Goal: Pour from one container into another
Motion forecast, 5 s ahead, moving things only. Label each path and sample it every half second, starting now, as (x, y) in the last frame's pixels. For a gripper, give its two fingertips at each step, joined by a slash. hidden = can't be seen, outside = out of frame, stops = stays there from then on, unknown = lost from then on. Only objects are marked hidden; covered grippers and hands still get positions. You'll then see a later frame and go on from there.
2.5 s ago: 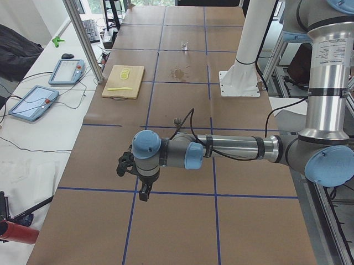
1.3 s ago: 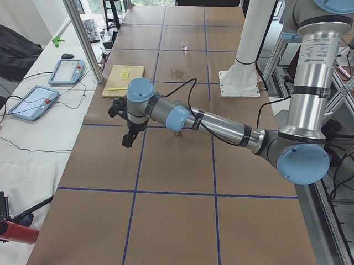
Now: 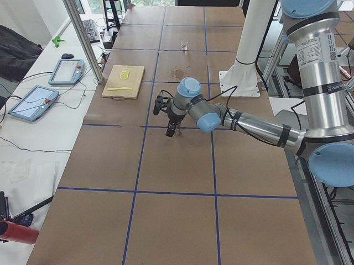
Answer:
robot's left gripper: (168, 135)/(172, 120) (184, 127)/(185, 112) (194, 124)/(192, 110) (195, 131)/(191, 118) (191, 128)/(187, 116) (186, 129)/(183, 118) (184, 129)/(181, 120) (182, 131)/(180, 122) (180, 132)/(178, 123) (179, 133)/(176, 125) (178, 132)/(176, 126)
robot's right gripper: (181, 4)/(182, 1) (186, 7)/(186, 4) (188, 18)/(189, 15) (191, 24)/(193, 20) (193, 28)/(195, 24) stops

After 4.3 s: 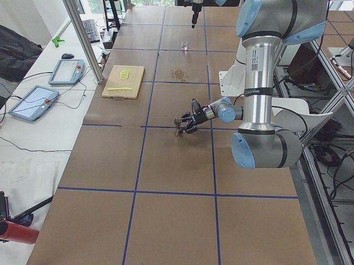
steel jigger: (178, 127) (178, 127) (177, 127) (177, 127) (177, 127) (174, 116) (171, 105) (171, 95) (172, 86) (174, 80) (174, 77)
robot's left gripper: (179, 133)/(176, 125) (178, 132)/(176, 126) (177, 132)/(175, 126) (176, 132)/(174, 126) (175, 131)/(174, 129) (170, 121)/(169, 119) (168, 109)/(167, 106) (168, 101)/(168, 98) (169, 91)/(169, 89) (170, 83)/(171, 80) (172, 80)/(173, 78)
robot's right gripper: (194, 29)/(196, 25) (194, 29)/(196, 25) (194, 29)/(196, 25) (195, 29)/(196, 25) (195, 29)/(196, 24) (194, 28)/(196, 24) (194, 33)/(195, 28) (192, 36)/(193, 31) (191, 36)/(191, 31) (190, 38)/(191, 33) (189, 39)/(190, 33)

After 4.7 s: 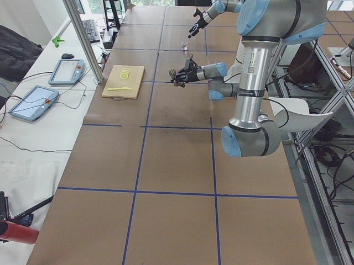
robot's right gripper: (189, 38)/(190, 33) (189, 40)/(189, 34) (189, 44)/(189, 37) (188, 47)/(189, 40) (188, 49)/(188, 42) (186, 49)/(187, 42) (185, 48)/(185, 41) (184, 49)/(185, 43) (184, 51)/(184, 44) stops

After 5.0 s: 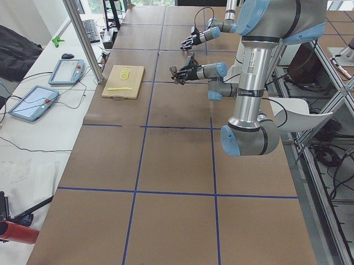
steel jigger: (175, 75) (177, 74) (178, 74) (180, 73) (185, 71) (186, 69) (185, 68) (184, 66) (183, 63) (180, 61) (179, 59)
small clear glass cup: (184, 46) (182, 44) (180, 41) (178, 38) (176, 38) (174, 38) (173, 38) stops
robot's left gripper: (172, 78)/(173, 76) (172, 77)/(173, 74) (173, 77)/(174, 74) (178, 76)/(179, 74) (184, 75)/(186, 73) (185, 72)/(186, 70) (184, 71)/(185, 70) (182, 69)/(183, 67) (181, 66)/(182, 64) (178, 64)/(179, 63) (177, 63)/(179, 61)
robot's right gripper: (182, 49)/(182, 45) (180, 46)/(181, 43) (179, 42)/(179, 38) (178, 42)/(176, 37) (176, 44)/(173, 38) (174, 44)/(171, 38) (173, 44)/(170, 38) (171, 43)/(168, 36) stops

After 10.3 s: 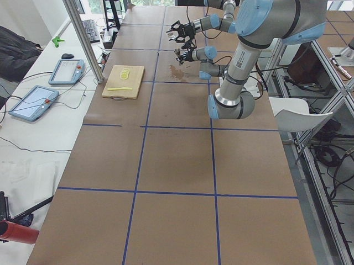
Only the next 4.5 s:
steel jigger: (179, 56) (179, 56) (179, 56) (179, 56) (179, 56) (179, 55) (179, 55) (179, 55) (175, 59) (171, 64)
small clear glass cup: (171, 35) (171, 34) (171, 34) (170, 33) (170, 32) (170, 31) (169, 29) (166, 24) stops
robot's left gripper: (178, 59)/(179, 58) (178, 59)/(179, 58) (178, 59)/(179, 58) (178, 60)/(179, 58) (178, 60)/(179, 58) (178, 59)/(179, 58) (177, 59)/(179, 58) (177, 59)/(179, 57) (177, 60)/(179, 59) (171, 64)/(172, 62)
robot's right gripper: (170, 40)/(168, 33) (170, 39)/(167, 32) (169, 38)/(167, 31) (169, 38)/(167, 31) (169, 37)/(167, 30) (168, 37)/(166, 29) (168, 35)/(166, 27) (164, 29)/(163, 21) (164, 27)/(163, 21) (164, 31)/(164, 26)

